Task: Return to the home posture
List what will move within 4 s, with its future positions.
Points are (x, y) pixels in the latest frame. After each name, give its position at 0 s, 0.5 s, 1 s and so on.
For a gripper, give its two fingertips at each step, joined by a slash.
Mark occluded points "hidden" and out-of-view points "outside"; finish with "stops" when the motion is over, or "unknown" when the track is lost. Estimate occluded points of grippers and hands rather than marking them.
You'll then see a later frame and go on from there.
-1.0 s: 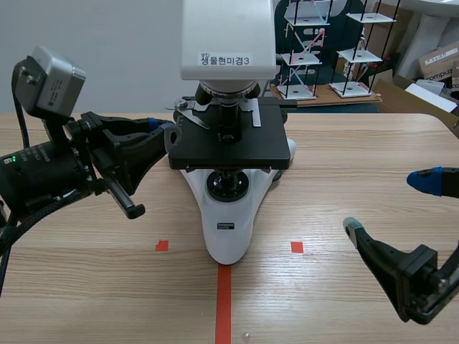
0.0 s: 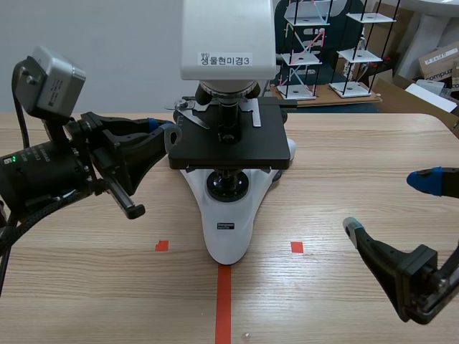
robot's left gripper: (179, 130)/(179, 130) (175, 147)/(175, 147) (129, 198)/(129, 198) (53, 207)/(107, 244) (38, 178)/(110, 224) stops

